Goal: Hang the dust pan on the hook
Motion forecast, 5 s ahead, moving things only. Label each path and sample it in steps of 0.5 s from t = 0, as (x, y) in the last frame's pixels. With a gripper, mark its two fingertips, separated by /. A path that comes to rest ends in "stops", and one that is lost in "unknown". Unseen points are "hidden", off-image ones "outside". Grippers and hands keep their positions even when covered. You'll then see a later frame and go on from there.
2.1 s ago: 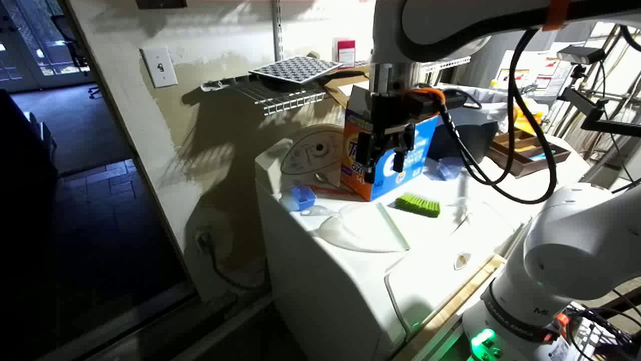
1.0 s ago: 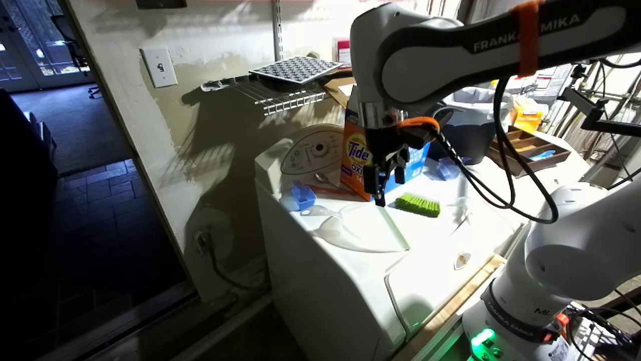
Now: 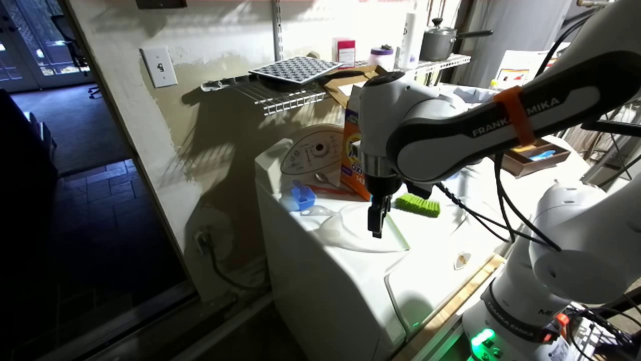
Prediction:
translucent white dustpan with green lip: (361, 228) (361, 228) (361, 228) (361, 228) (361, 228) (361, 228) (362, 225) (359, 214) (353, 199) (348, 183) (342, 160)
gripper: (385, 212)/(376, 236) (367, 207)/(361, 229) (363, 217)/(356, 236) (362, 223)/(356, 243) (358, 223)/(350, 242) (357, 232)/(350, 247) (357, 238)/(354, 243) (359, 238)/(358, 240) (356, 224)/(355, 226) (349, 199)/(348, 200) (343, 174)/(343, 175)

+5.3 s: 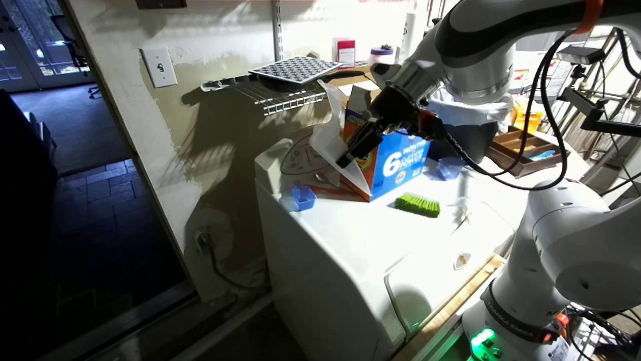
translucent white dustpan with green lip: (339, 148) (333, 129) (326, 106) (314, 89) (302, 81) (291, 62) (285, 55) (276, 44) (268, 38) (266, 43) (268, 45)
gripper: (339, 165)/(339, 166) (336, 162)/(336, 163) (322, 114)/(323, 114) (319, 69)/(320, 67) (307, 67)/(308, 65) (293, 37)/(295, 35) (291, 36)/(292, 33) (289, 12)/(290, 9) (286, 13)/(288, 11) stops

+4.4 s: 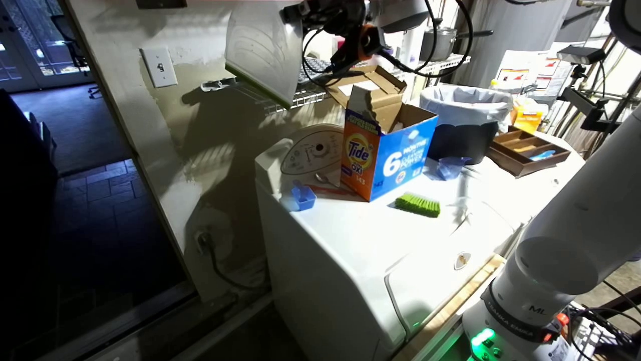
translucent white dustpan with green lip: (265, 43) (268, 44) (268, 45) (262, 41) (251, 35) (241, 32) (237, 30) (234, 29) stops
gripper: (284, 15)/(286, 13) (284, 15)/(286, 13) (283, 15)/(285, 12) (270, 9)/(271, 5) (253, 7)/(254, 3) (243, 4)/(244, 1) (238, 4)/(239, 1) (236, 3)/outside (232, 4)/(233, 1) stops

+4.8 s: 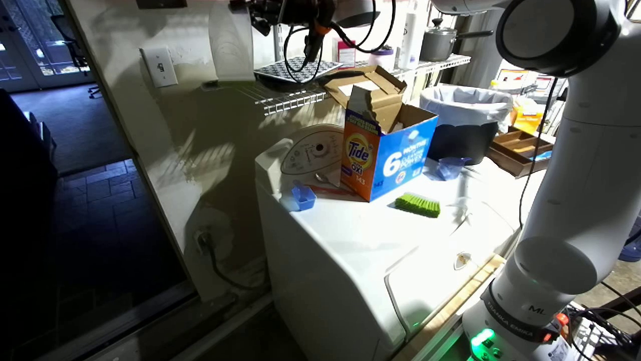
translucent white dustpan with green lip: (230, 30) (231, 30) (231, 30) (232, 31) (233, 31) (234, 30) (236, 31) (238, 32) (240, 32) stops
gripper: (230, 6)/(230, 3) (230, 5)/(230, 2) (230, 6)/(230, 2) (230, 7)/(231, 4) (232, 8)/(233, 4) (233, 8)/(233, 4) (238, 6)/(238, 3) (239, 9)/(239, 6) (239, 11)/(240, 8) (239, 12)/(240, 9) (241, 19)/(242, 5)

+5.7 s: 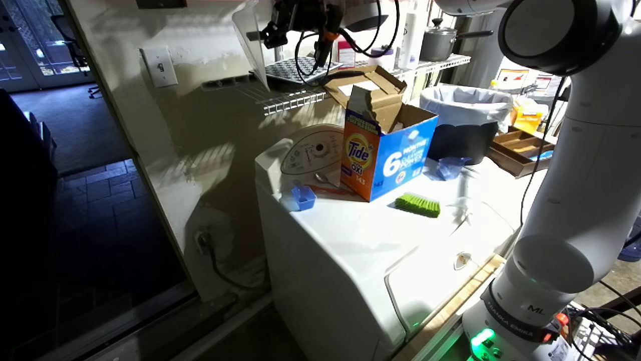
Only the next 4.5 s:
gripper: (248, 34)/outside (250, 35)/outside (258, 36)/outside (266, 35)/(263, 2) (280, 33)/(273, 7) (293, 25)/(283, 6) (305, 6)/outside outside outside outside

